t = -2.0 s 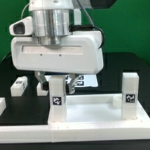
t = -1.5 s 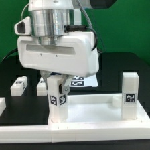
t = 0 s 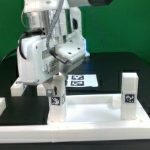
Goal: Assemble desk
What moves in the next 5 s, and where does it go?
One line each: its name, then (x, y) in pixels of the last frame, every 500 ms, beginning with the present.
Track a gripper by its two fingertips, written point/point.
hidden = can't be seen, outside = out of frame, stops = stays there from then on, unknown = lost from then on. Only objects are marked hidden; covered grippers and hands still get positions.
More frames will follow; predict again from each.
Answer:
gripper: (61, 88)/(53, 94) (77, 71)/(67, 79) (79, 71)/(69, 79) (86, 67)/(84, 76) (87, 68)/(84, 77) (92, 84)/(92, 94) (94, 95)/(95, 104) (95, 96)/(96, 104) (96, 99)/(96, 100) stops

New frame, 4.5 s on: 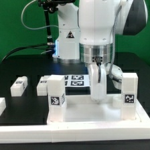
white desk leg: (56, 98) (56, 98) (57, 98) (70, 98) (87, 96) (111, 93) (123, 90) (125, 88) (121, 83) (113, 78) (114, 80)
white desk leg: (129, 96) (129, 96) (125, 90) (121, 83) (117, 77) (116, 74) (110, 71) (95, 69) hidden hidden (57, 80)
white desk top: (92, 111) (92, 111) (87, 108) (85, 106) (86, 104) (94, 103) (97, 102) (92, 103) (84, 103) (78, 103) (82, 108)
gripper: (96, 99)/(96, 100) (96, 99)/(96, 100) (82, 93)/(83, 94) (75, 93)/(76, 94) (70, 94)/(72, 94) (71, 96)/(74, 96) (70, 96)/(72, 96) (62, 100)/(64, 100) (59, 103)/(60, 103) (61, 109)/(62, 108) (71, 117)/(71, 116)

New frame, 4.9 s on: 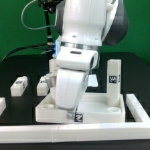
white desk leg: (114, 80) (116, 80) (118, 81) (120, 81) stops
white desk leg: (56, 80) (58, 81) (59, 82) (60, 83) (60, 83) stops
white desk top: (81, 108) (85, 109) (90, 110) (92, 111) stops
gripper: (71, 117)/(72, 116) (72, 118)/(72, 117) (87, 122)/(87, 121) (87, 124)/(87, 121) (85, 128)/(86, 117) (84, 129)/(85, 117) (83, 108)/(86, 98) (60, 91)/(73, 84) (53, 87)/(75, 83) (9, 66)/(37, 64) (5, 66)/(35, 65)

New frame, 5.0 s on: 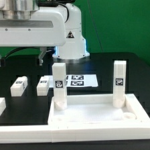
gripper: (5, 66)/(35, 65) (3, 74)/(26, 73) (6, 73)/(27, 74) (13, 72)/(32, 70) (18, 74)/(35, 72) (21, 76)/(38, 76) (28, 80)/(45, 79) (32, 83)/(49, 83) (32, 86)/(49, 85) (35, 85)/(46, 85) (36, 85)/(44, 85)

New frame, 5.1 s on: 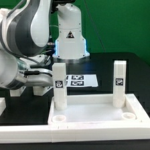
white desk leg: (44, 86) (44, 86) (44, 65) (57, 58) (70, 52) (80, 52) (87, 47) (93, 53) (117, 64) (121, 71) (125, 79)
gripper: (36, 85)/(44, 85) (36, 85)/(44, 85) (37, 61)/(45, 60) (45, 53)/(53, 52) (70, 46)/(79, 46) (73, 47)/(83, 46) (81, 36)/(94, 36) (86, 39)/(99, 38) (113, 49)/(127, 47) (118, 55)/(132, 54) (118, 61)/(132, 61)

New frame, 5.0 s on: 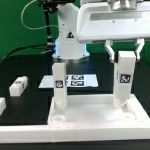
white desk leg: (125, 79) (130, 80) (131, 86) (133, 90) (132, 92) (130, 94) (130, 95) stops
gripper: (118, 61)/(132, 61) (123, 63)/(137, 62) (124, 70)/(138, 69) (126, 73)/(139, 72) (125, 75)/(138, 74) (124, 79)/(138, 78) (124, 79)/(137, 78) (117, 79)/(144, 78) (115, 80)/(145, 78) (113, 65)/(144, 63) (108, 69)/(141, 67)

